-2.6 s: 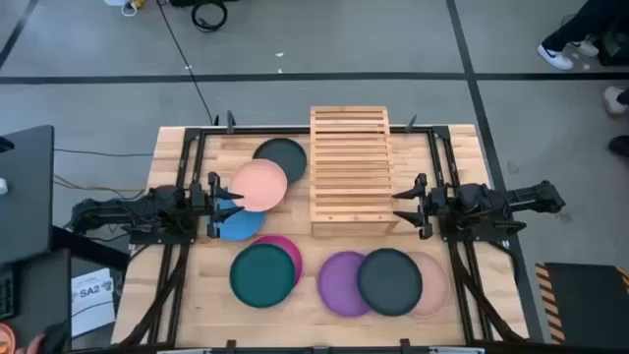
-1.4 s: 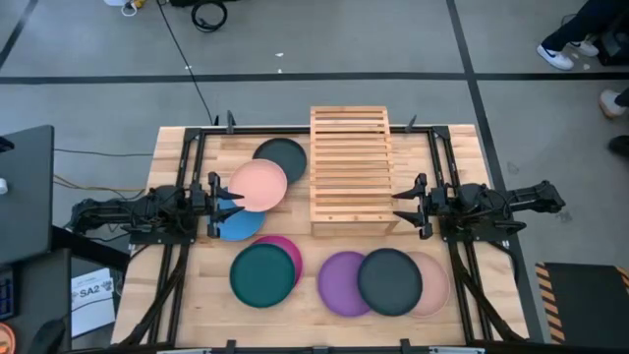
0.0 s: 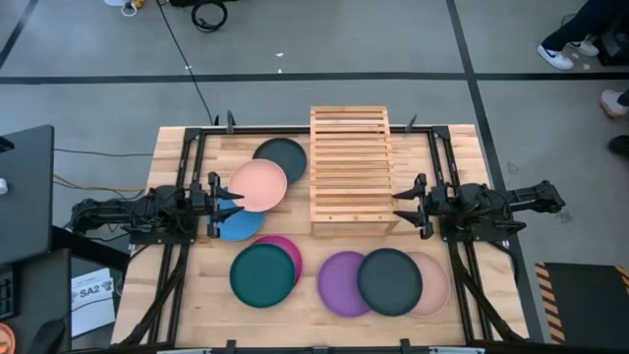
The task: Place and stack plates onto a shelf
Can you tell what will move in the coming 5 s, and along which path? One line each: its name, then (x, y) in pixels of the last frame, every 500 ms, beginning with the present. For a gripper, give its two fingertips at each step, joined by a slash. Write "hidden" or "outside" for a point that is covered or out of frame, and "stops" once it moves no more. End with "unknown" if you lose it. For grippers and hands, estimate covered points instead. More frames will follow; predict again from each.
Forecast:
robot's right gripper: (393, 210)/(392, 197) (404, 204)/(401, 191) (404, 212)/(401, 201) (409, 239)/(409, 229) (421, 254)/(425, 243) (416, 256)/(420, 245) (411, 261)/(415, 251) (408, 265)/(411, 255) (408, 263)/(411, 256) stops

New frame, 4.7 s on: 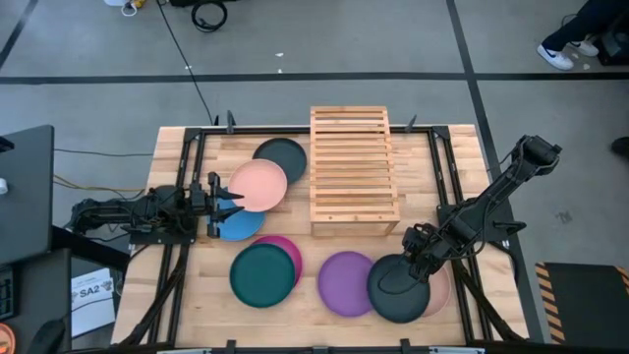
dark gray plate: (398, 288) (400, 290) (398, 294) (388, 279) (367, 239) (344, 168) (341, 129) (349, 118) stops
robot's right gripper: (409, 260)/(409, 260) (410, 262)/(410, 262) (407, 266)/(407, 266) (398, 257)/(398, 257) (380, 211)/(380, 211) (365, 137)/(365, 137) (360, 96)/(360, 96) (371, 108)/(371, 108) (374, 109)/(374, 109) stops

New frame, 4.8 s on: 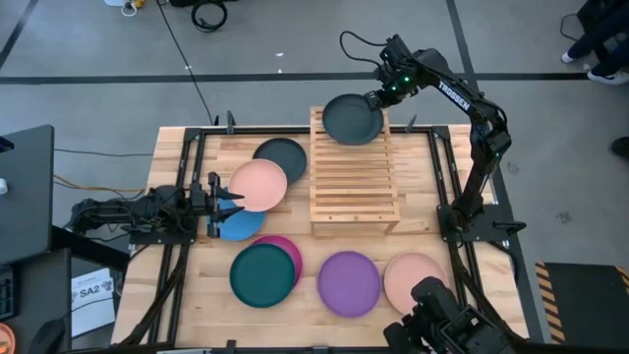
robot's left gripper: (245, 198)/(245, 207) (245, 198)/(245, 207) (245, 198)/(245, 207) (245, 198)/(245, 207) (244, 196)/(244, 206) (243, 194)/(244, 203) (253, 194)/(254, 203) (262, 201)/(262, 210) (255, 205)/(256, 213) (254, 208)/(255, 216) (254, 210)/(254, 214)
robot's right gripper: (376, 108)/(378, 107) (374, 107)/(378, 105) (371, 105)/(379, 103) (383, 101)/(390, 97) (390, 153)/(395, 145) (368, 203)/(368, 194) (363, 224)/(362, 214) (365, 229)/(363, 219) stops

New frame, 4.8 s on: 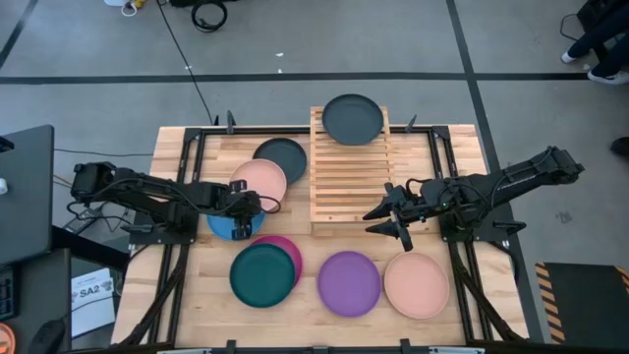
light pink plate: (258, 185) (255, 185) (255, 185) (264, 176) (299, 179) (327, 181) (342, 180) (348, 181) (350, 181) stops
robot's left gripper: (254, 209)/(254, 215) (254, 210)/(255, 211) (255, 209)/(255, 209) (263, 201)/(263, 202) (283, 205)/(283, 206) (316, 216)/(316, 217) (328, 209)/(328, 210) (331, 209)/(330, 210) (334, 208)/(334, 209) stops
robot's right gripper: (365, 229)/(363, 219) (365, 229)/(363, 219) (365, 229)/(363, 219) (375, 222)/(372, 212) (390, 210)/(386, 200) stops

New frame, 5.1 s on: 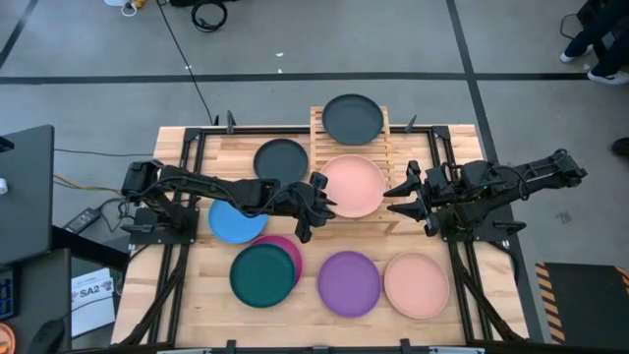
robot's left gripper: (337, 204)/(334, 212) (337, 206)/(335, 214) (336, 212)/(334, 221) (326, 214)/(323, 223) (282, 158)/(285, 168) (251, 119)/(256, 126) (252, 121)/(257, 125) (258, 141)/(263, 145) (258, 148)/(263, 152) stops

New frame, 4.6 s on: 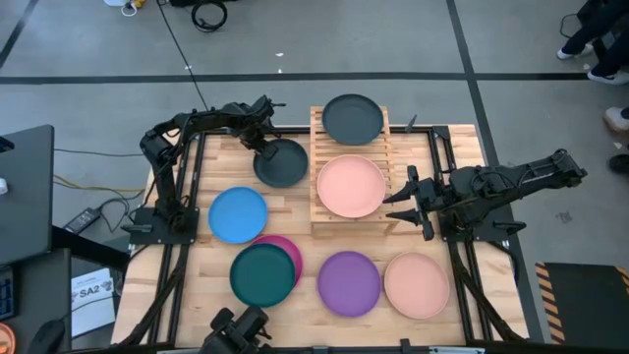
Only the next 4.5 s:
dark gray plate: (280, 162) (279, 161) (279, 160) (278, 159) (288, 147) (298, 134) (311, 122) (335, 111) (350, 107) (351, 110)
robot's left gripper: (258, 149)/(263, 152) (260, 150)/(261, 151) (260, 150)/(261, 151) (259, 141)/(259, 141) (250, 129)/(250, 129) (263, 114)/(263, 114) (292, 100)/(292, 100) (311, 85)/(311, 85) (325, 101)/(325, 101) (325, 103)/(325, 103)

